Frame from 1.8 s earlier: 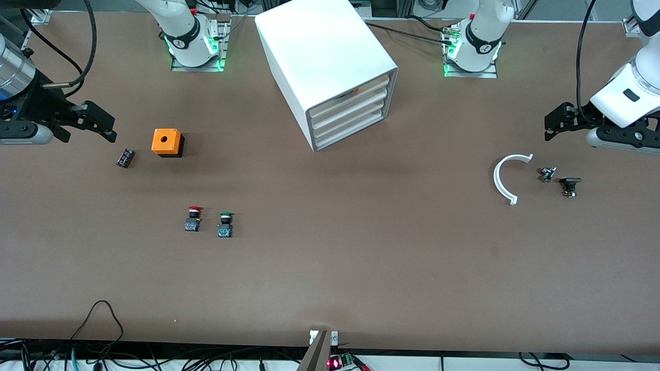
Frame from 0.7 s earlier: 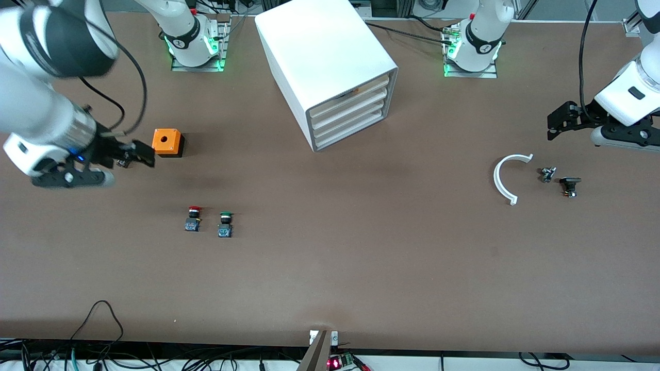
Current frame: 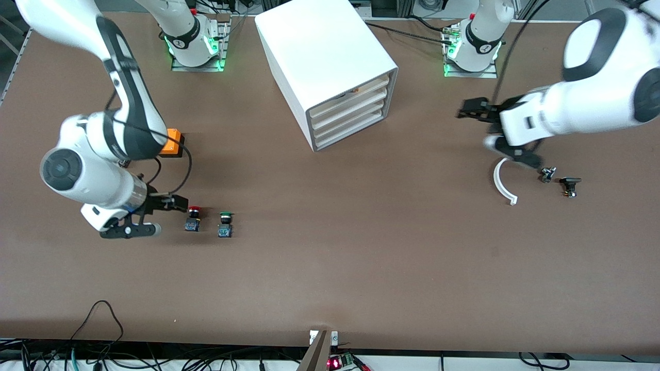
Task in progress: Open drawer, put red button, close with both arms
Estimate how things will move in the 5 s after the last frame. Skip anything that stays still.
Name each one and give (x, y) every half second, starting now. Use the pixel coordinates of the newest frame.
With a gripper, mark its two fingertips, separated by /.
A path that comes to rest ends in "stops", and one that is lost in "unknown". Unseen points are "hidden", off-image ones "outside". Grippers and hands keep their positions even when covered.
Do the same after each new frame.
red push button: (193, 218) (193, 218) (193, 218) (193, 218) (193, 219) (192, 220) (195, 215) (206, 206) (245, 188) (291, 166) (332, 152)
white drawer: (331, 79) (331, 79) (331, 79) (331, 79) (331, 79) (331, 79) (333, 83) (341, 94) (360, 122) (368, 134) (370, 137)
robot's left gripper: (459, 115)/(487, 129) (404, 111)/(419, 131) (376, 114)/(384, 128) (371, 108)/(376, 121) (369, 108)/(373, 120) (362, 102)/(365, 111) (359, 104)/(360, 107) (368, 118)/(369, 121) (392, 148)/(393, 150) (403, 164)/(405, 169) (414, 157)/(424, 172)
robot's right gripper: (152, 211)/(183, 209) (167, 222)/(195, 221) (174, 223)/(202, 222) (181, 224)/(200, 223) (185, 224)/(196, 224) (184, 226)/(196, 226) (180, 225)/(192, 224) (194, 212)/(208, 213) (234, 193)/(248, 194) (274, 171)/(289, 175) (316, 152)/(328, 159)

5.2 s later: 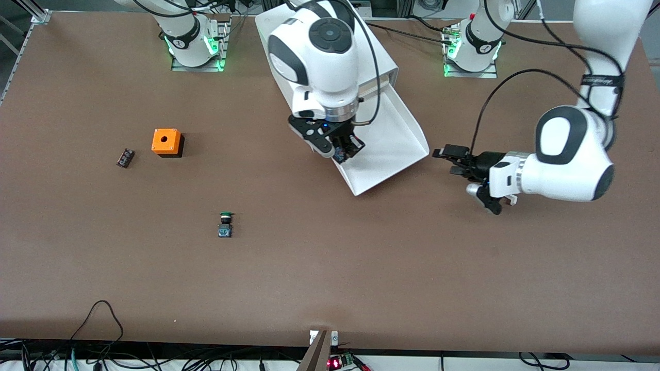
red push button: (350, 148) (362, 156) (374, 163) (383, 169) (383, 169) (383, 169) (383, 169) (383, 169) (377, 164) (361, 140) (351, 124)
white drawer: (370, 137) (370, 137) (370, 137) (370, 137) (370, 137) (370, 137) (370, 137) (370, 137) (365, 132) (350, 110) (340, 94)
robot's left gripper: (433, 153)/(449, 169) (480, 143)/(510, 151) (508, 136)/(547, 144) (510, 141)/(550, 148) (491, 173)/(528, 171) (428, 201)/(458, 191) (398, 196)/(424, 184) (387, 189)/(413, 177) (379, 182)/(405, 171) (360, 158)/(386, 150) (348, 137)/(374, 130)
robot's right gripper: (337, 148)/(347, 157) (361, 158)/(368, 168) (375, 160)/(381, 170) (366, 162)/(379, 185) (321, 175)/(346, 195) (236, 190)/(269, 201) (164, 195)/(199, 195) (110, 171)/(148, 169) (102, 151)/(140, 148) (100, 147)/(138, 146) (90, 144)/(129, 143)

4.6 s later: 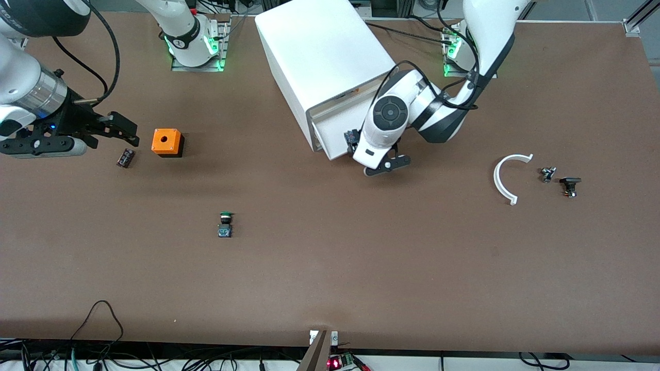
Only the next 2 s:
red push button: (358, 134) (350, 122) (342, 110) stops
white drawer: (346, 104) (339, 92) (331, 80) stops
robot's left gripper: (357, 153)/(383, 145) (346, 133)/(373, 126) (341, 124)/(368, 117) (343, 124)/(370, 116) (406, 153)/(439, 149)
robot's right gripper: (98, 146)/(136, 144) (89, 144)/(129, 143) (82, 144)/(122, 144) stops

